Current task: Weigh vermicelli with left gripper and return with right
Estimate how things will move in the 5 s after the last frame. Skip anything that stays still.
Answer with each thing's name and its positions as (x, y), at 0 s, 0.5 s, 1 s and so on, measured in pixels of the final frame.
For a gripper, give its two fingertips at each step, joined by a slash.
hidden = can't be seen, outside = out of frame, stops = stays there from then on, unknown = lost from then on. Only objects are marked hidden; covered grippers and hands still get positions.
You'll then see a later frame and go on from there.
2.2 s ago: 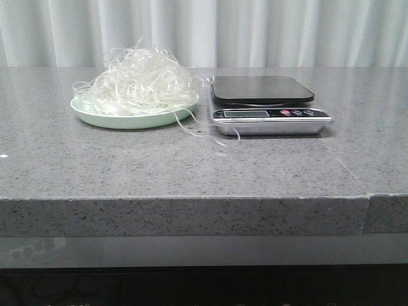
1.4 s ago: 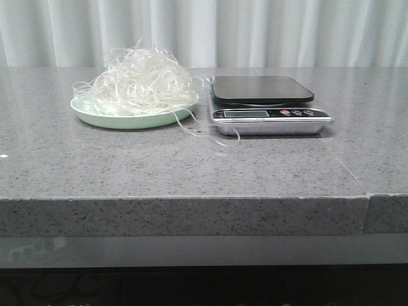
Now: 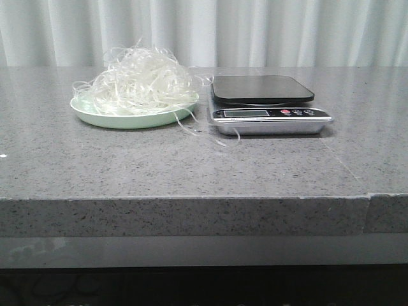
white vermicelli bundle: (139, 84) (139, 84) (139, 85) (140, 88) (134, 76) (126, 61) (132, 44) (164, 27) (205, 35) (261, 52) (260, 61)
left gripper: outside outside outside (126, 79)/(161, 83) outside outside outside outside outside outside (219, 14)/(242, 14)

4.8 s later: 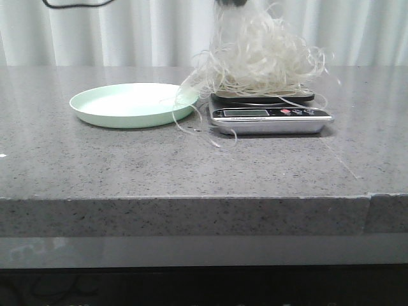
white vermicelli bundle: (259, 59) (262, 64) (266, 76) (265, 80) stops
left gripper: (224, 4)/(240, 6) (212, 28)/(244, 25) outside outside outside outside outside outside outside outside outside
right gripper: outside outside outside outside outside outside outside outside outside (283, 48)/(315, 63) (280, 35)/(301, 41)

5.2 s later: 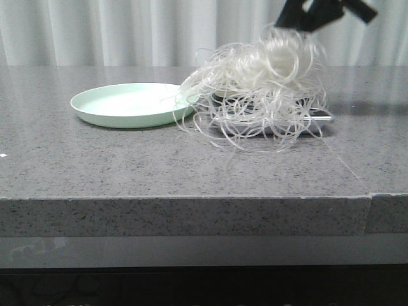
white vermicelli bundle: (264, 79) (251, 43) (239, 17) (150, 54) (158, 61) (158, 69) (147, 77) (142, 80) stops
right gripper: (279, 29)/(296, 32) outside outside outside outside (115, 17)/(128, 21) (97, 28)/(123, 39) outside outside outside outside

